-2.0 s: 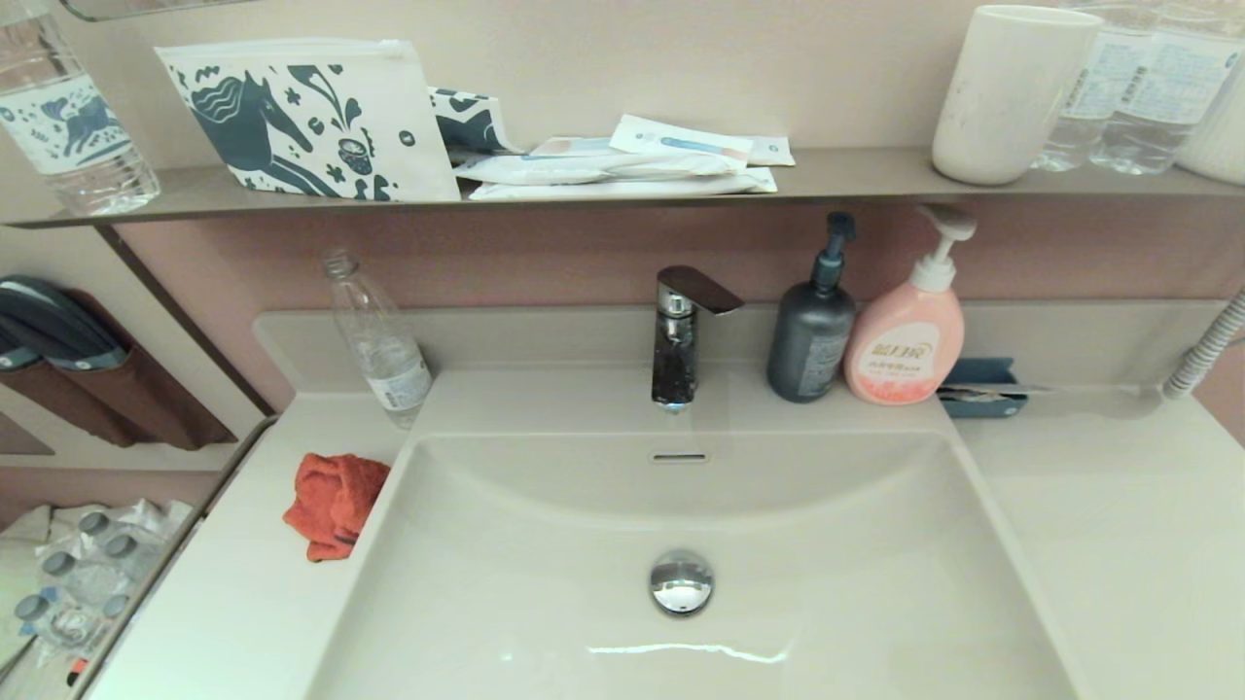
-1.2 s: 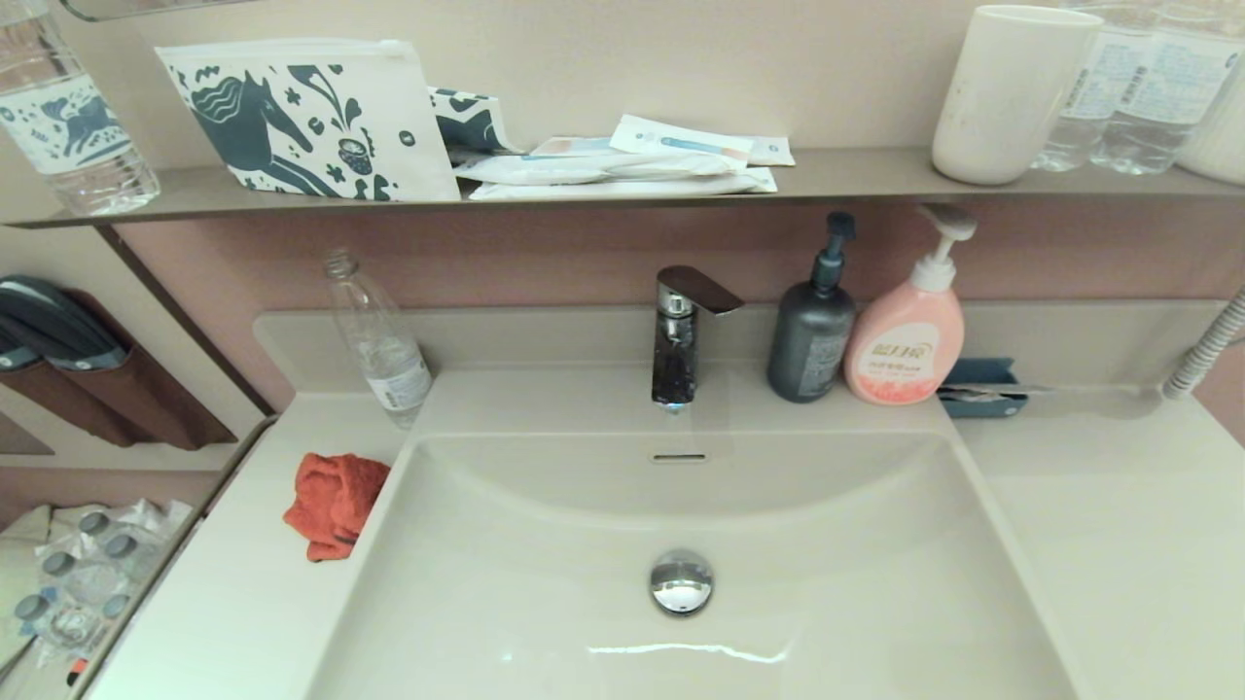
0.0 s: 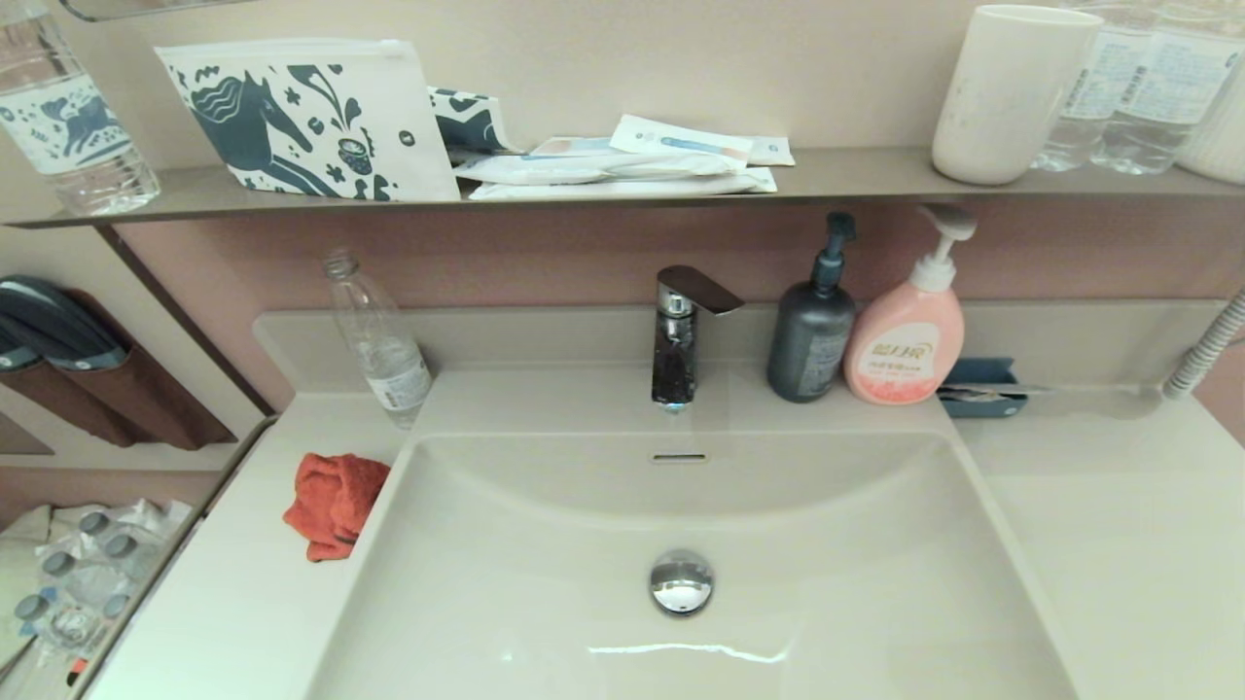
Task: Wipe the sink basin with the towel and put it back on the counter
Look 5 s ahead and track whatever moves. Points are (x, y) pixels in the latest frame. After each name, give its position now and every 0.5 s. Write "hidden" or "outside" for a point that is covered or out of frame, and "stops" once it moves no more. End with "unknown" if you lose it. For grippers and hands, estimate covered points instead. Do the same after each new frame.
robot's right gripper: outside (1197, 439) (950, 363) (820, 358) (745, 354) (714, 339) (715, 325) (719, 283) (720, 272) (735, 288) (743, 249)

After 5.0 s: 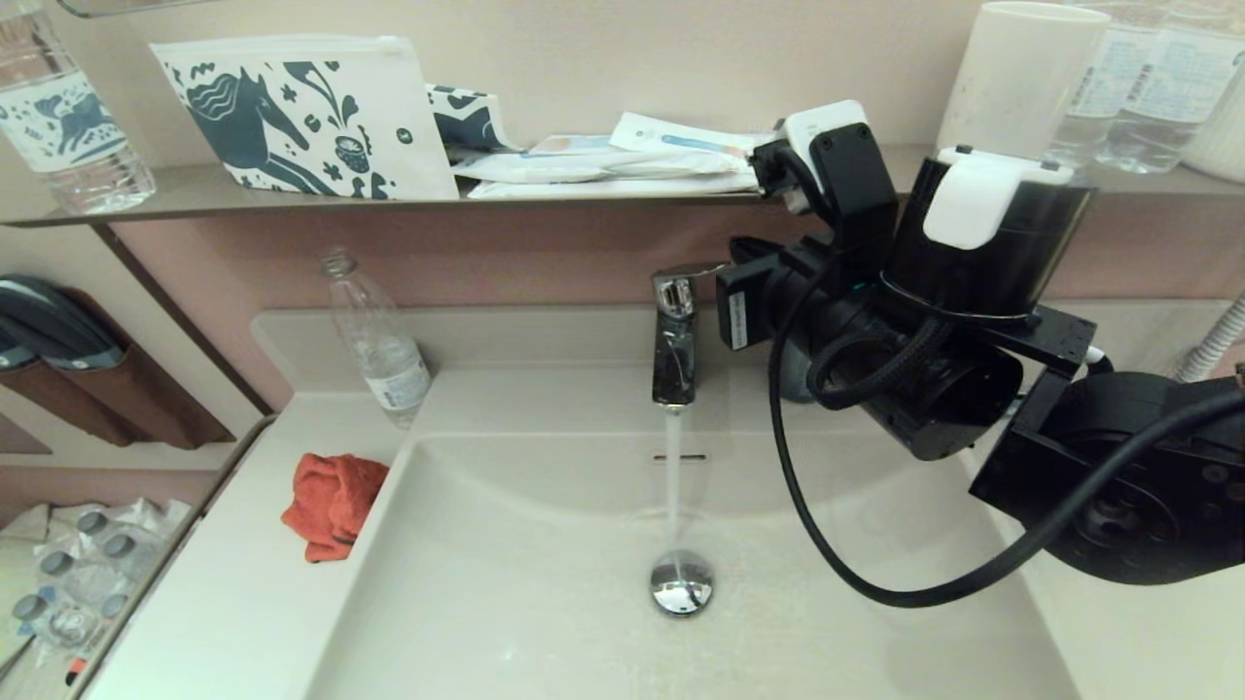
robot's right gripper: (743, 249) (705, 241) (700, 283) (721, 308) (750, 338) (796, 300) (1079, 367) outside outside stops

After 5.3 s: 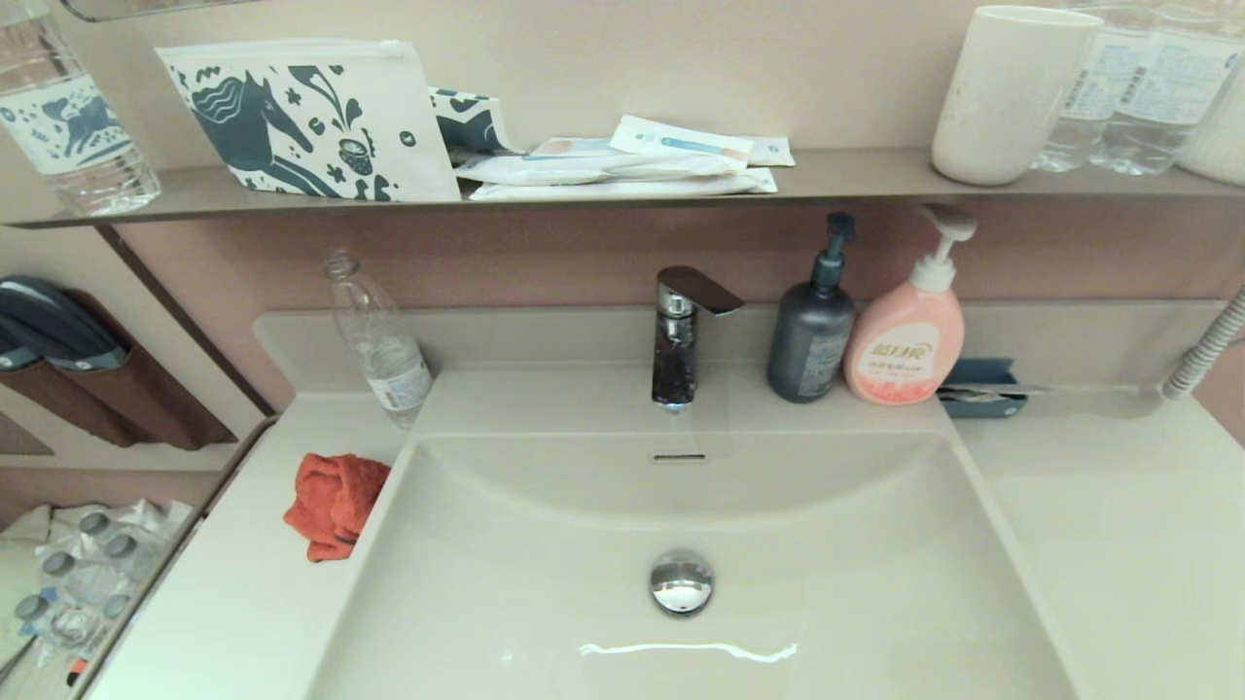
robot's left gripper: outside outside outside outside outside outside outside (104, 683) (225, 528) (279, 527) (279, 500)

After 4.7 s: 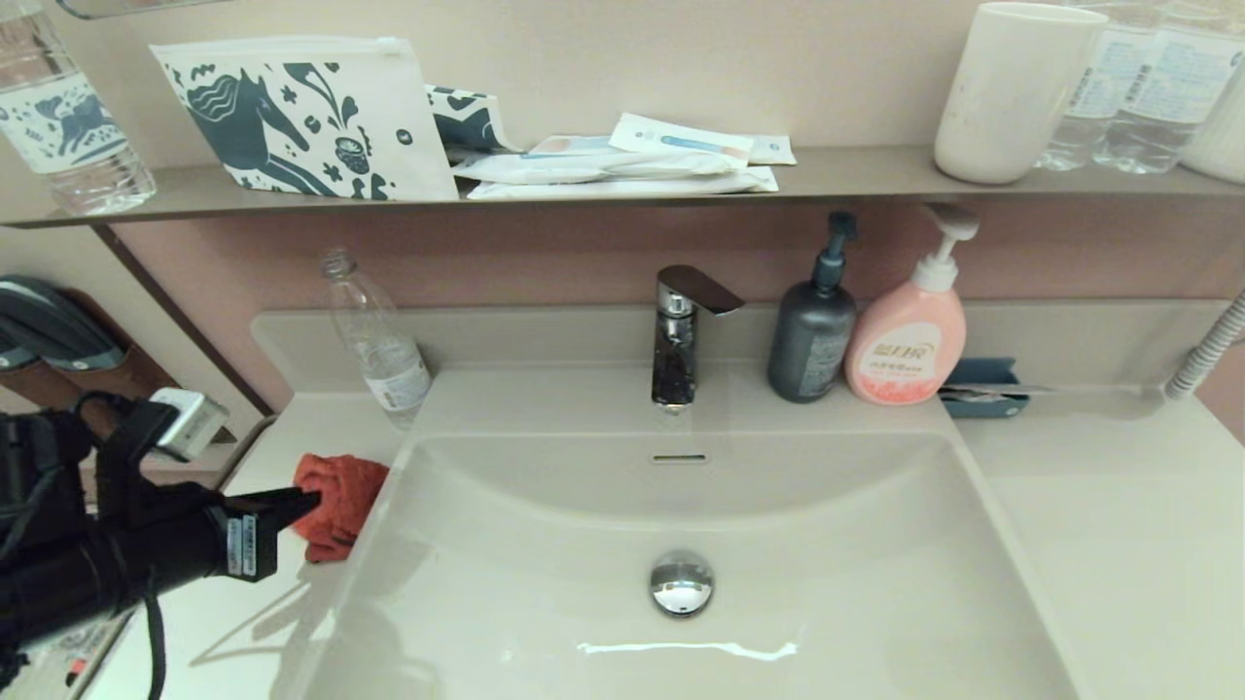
red towel: (335, 504) (335, 504) (335, 504) (335, 502) (336, 500) (336, 498) (297, 500) (238, 504) (179, 507) (166, 513) (160, 518)
robot's left gripper: (286, 505) (278, 505) (286, 498) (299, 487) (314, 473) (321, 477) (318, 464) (228, 442) (132, 469) (74, 494) (91, 478)

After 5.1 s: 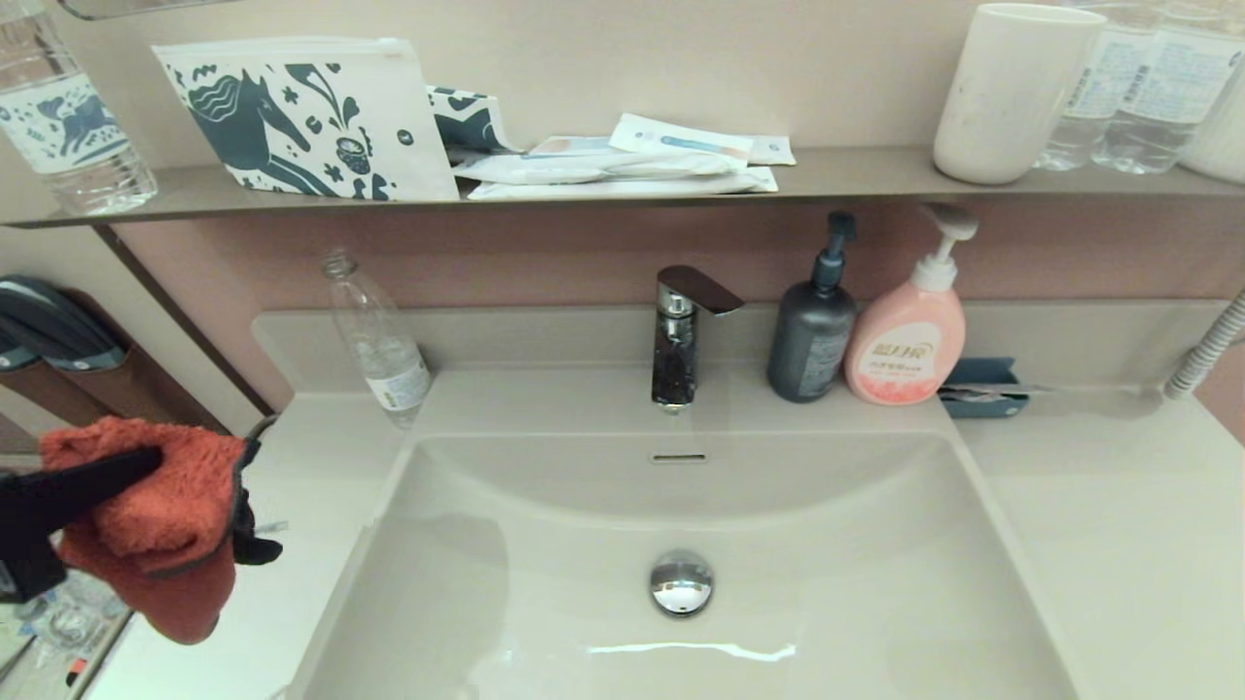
red towel: (159, 519) (268, 476) (377, 433) (433, 414) (454, 411) (458, 407) (476, 411) (506, 412) (548, 408) (561, 405) (534, 407)
robot's left gripper: (101, 474) (224, 478) (350, 411) (437, 390) (450, 386) (442, 377) (469, 391) (506, 394) (543, 383) (591, 377) (603, 382)

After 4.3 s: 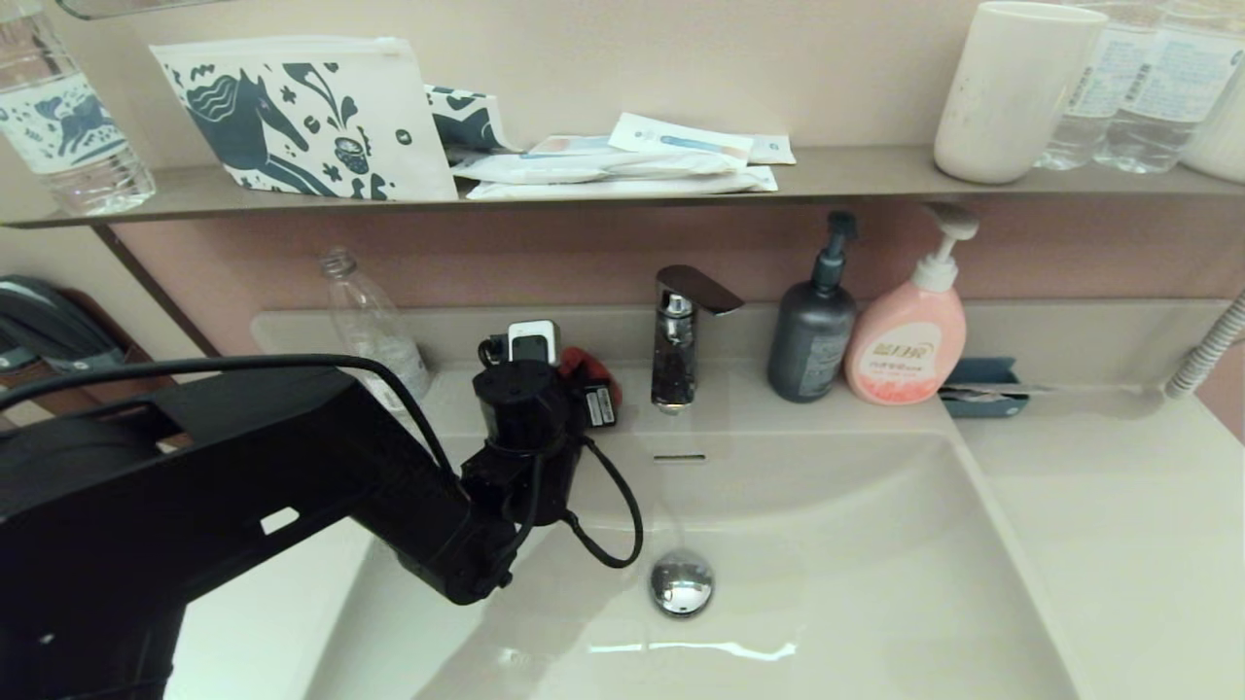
red towel: (574, 404) (547, 406) (520, 407) (498, 413) (485, 426) (465, 442) (436, 463) (444, 470) (512, 461) (529, 551) (581, 600)
robot's left gripper: (572, 376) (605, 380) (569, 391) (469, 395) (447, 394) (465, 417) (405, 434) (409, 442) (496, 427) (509, 549) (545, 528)

